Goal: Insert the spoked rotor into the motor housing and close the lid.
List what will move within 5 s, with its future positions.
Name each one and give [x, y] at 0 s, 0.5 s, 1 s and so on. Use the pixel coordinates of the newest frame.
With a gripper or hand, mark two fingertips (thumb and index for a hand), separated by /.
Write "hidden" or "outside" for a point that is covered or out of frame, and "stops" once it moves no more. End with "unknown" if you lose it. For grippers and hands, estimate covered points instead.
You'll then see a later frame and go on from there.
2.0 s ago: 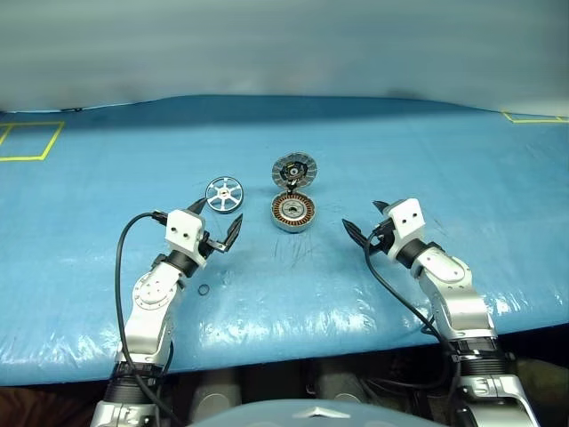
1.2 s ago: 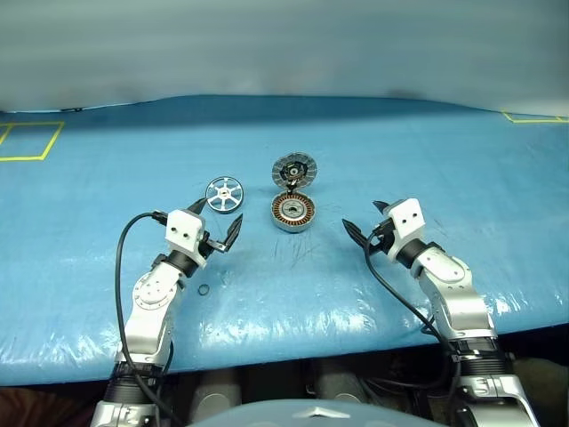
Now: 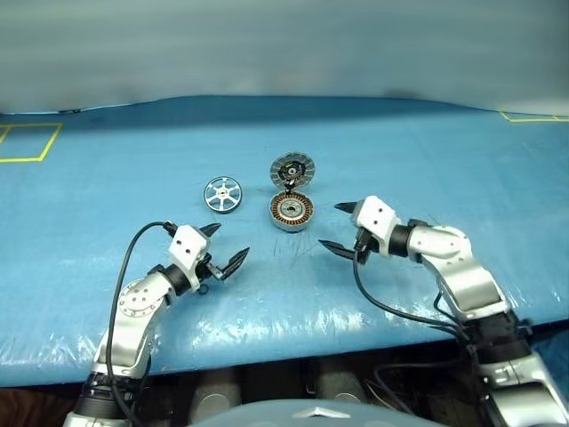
motor housing with copper windings: [293, 212] [293, 212] [293, 212] [290, 213] [274, 241] [265, 248] [250, 257] stops
round motor lid: [294, 171] [294, 171] [294, 171] [291, 173] [289, 203] [283, 211] [260, 223] [261, 217] stops
left gripper: [221, 224]/[250, 247] [222, 228]/[251, 250] [223, 231]/[252, 254] [220, 236]/[249, 257] [212, 243]/[239, 269] [210, 247]/[237, 274] [209, 249]/[236, 276] [204, 254]/[229, 283] [200, 275]/[222, 310] [209, 280]/[223, 301] [207, 280]/[219, 296]
right gripper: [333, 206]/[318, 240] [299, 199]/[303, 241] [294, 197]/[299, 238] [290, 199]/[293, 233] [277, 226]/[271, 265] [269, 232]/[259, 275] [256, 234]/[242, 288] [280, 229]/[264, 269] [311, 238]/[293, 270] [310, 241]/[293, 273] [309, 257]/[294, 290]

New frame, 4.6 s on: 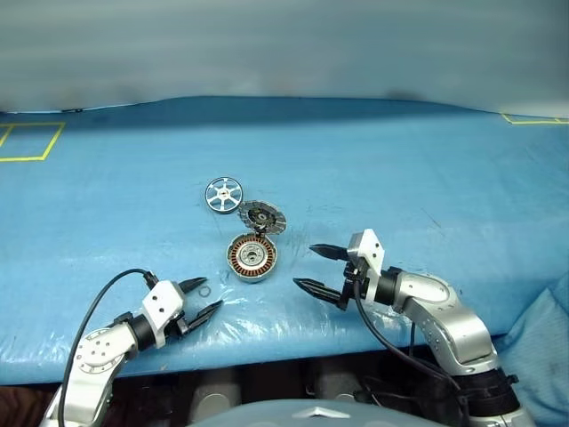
motor housing with copper windings: [251, 257] [251, 257] [251, 257] [251, 257] [251, 257] [251, 257] [252, 258] [252, 258] [251, 265] [249, 275] [249, 275]
round motor lid: [261, 217] [261, 217] [261, 217] [261, 217] [261, 217] [261, 217] [261, 217] [261, 217] [259, 224] [254, 232] [254, 232]
small metal ring: [204, 290] [204, 290] [205, 285] [211, 262] [232, 251] [246, 251] [250, 252] [251, 252] [250, 258] [250, 267] [250, 267]
left gripper: [207, 278]/[223, 301] [207, 280]/[218, 294] [207, 277]/[215, 284] [213, 254]/[221, 261] [234, 244]/[241, 253] [248, 244]/[254, 255] [253, 244]/[261, 255] [254, 238]/[264, 254] [253, 237]/[262, 262] [246, 250]/[256, 276] [232, 257]/[244, 283]
right gripper: [309, 247]/[293, 279] [309, 260]/[294, 292] [308, 269]/[295, 302] [308, 266]/[295, 297] [305, 256]/[291, 288] [305, 252]/[289, 283] [307, 252]/[291, 283] [307, 253]/[292, 283] [307, 252]/[291, 282] [304, 249]/[289, 279] [298, 243]/[283, 275]

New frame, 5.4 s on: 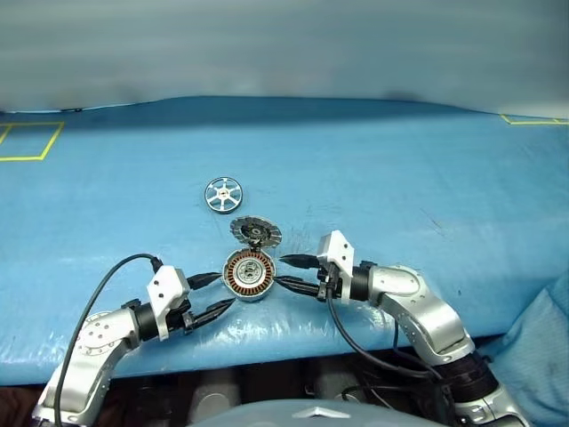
right gripper: [278, 259]/[273, 278] [260, 257]/[255, 274] [255, 259]/[250, 275] [252, 262]/[248, 278] [246, 270]/[244, 285] [244, 262]/[240, 279] [246, 263]/[243, 279] [242, 265]/[239, 281] [243, 269]/[239, 284] stops

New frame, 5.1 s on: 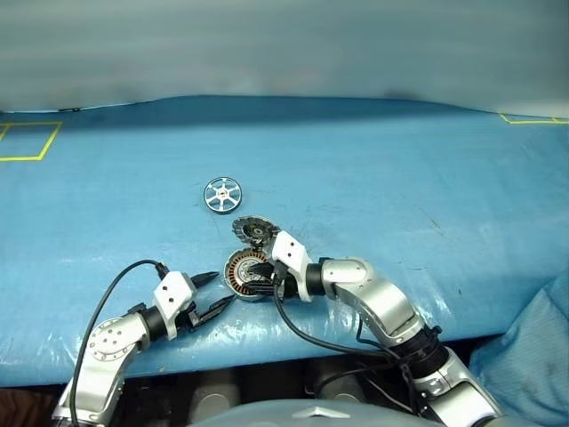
spoked rotor: [223, 195] [223, 195] [223, 195] [223, 195] [223, 195] [223, 195] [223, 195] [223, 195] [258, 214] [329, 248] [357, 258]
left gripper: [220, 273]/[236, 295] [220, 274]/[236, 297] [220, 275]/[236, 297] [220, 275]/[235, 297] [217, 273]/[234, 294] [209, 265]/[226, 285] [204, 243]/[221, 263] [204, 213]/[220, 232] [205, 201]/[220, 220] [209, 209]/[222, 229] [215, 231]/[227, 252]
right gripper: [245, 270]/[242, 285] [246, 268]/[243, 282] [246, 266]/[243, 281] [246, 266]/[243, 281] [245, 262]/[241, 278] [257, 257]/[251, 273] [276, 252]/[269, 267] [292, 247]/[284, 261] [298, 245]/[292, 259] [304, 243]/[297, 257] [326, 239]/[318, 252]
human hand: outside outside outside outside outside outside outside [253, 196]/[244, 189] [280, 212]/[267, 211] [385, 255]/[370, 249] [479, 288]/[463, 276]

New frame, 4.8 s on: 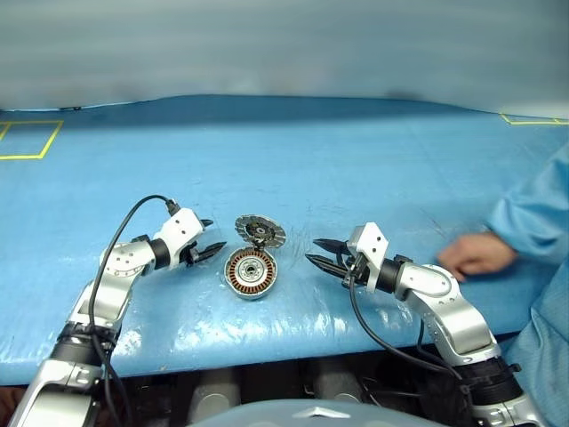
spoked rotor: [357, 258] [357, 258] [357, 258] [357, 259] [354, 261] [331, 257] [300, 263] [278, 266] [259, 269] [256, 270] [252, 272]
left gripper: [214, 222]/[227, 242] [215, 245]/[228, 267] [209, 252]/[224, 274] [203, 250]/[219, 273] [203, 254]/[219, 276] [206, 259]/[223, 281] [209, 262]/[225, 284] [211, 265]/[227, 287] stops
right gripper: [313, 241]/[305, 254] [345, 235]/[337, 248] [367, 240]/[359, 253] [372, 250]/[366, 263] [364, 259]/[360, 270] [342, 258]/[338, 265] [312, 264]/[309, 271] [289, 264]/[287, 273] [269, 265]/[268, 273] [261, 263]/[262, 273] [254, 261]/[256, 273]
human hand: [461, 280]/[442, 267] [507, 299]/[495, 288] outside outside outside outside outside outside outside outside outside

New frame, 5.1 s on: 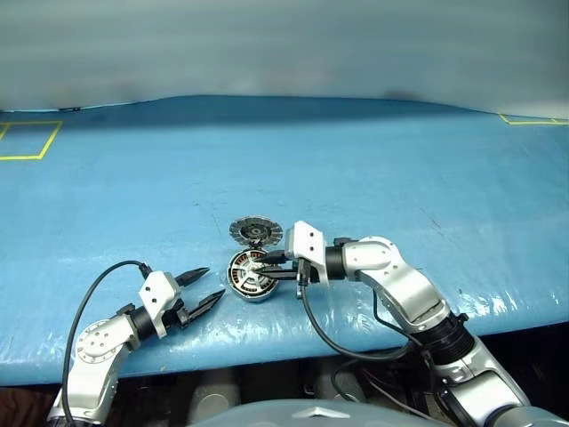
round motor lid: [256, 231] [256, 231] [256, 231] [255, 232] [253, 232] [253, 259] [252, 272] stops
right gripper: [253, 260]/[255, 273] [249, 262]/[248, 273] [251, 270]/[252, 273] [268, 239]/[268, 242] [284, 208]/[284, 211] [242, 248]/[241, 254] [243, 274]/[242, 278] [245, 258]/[242, 274] [252, 246]/[241, 283] [253, 249]/[242, 282] [253, 252]/[243, 282]

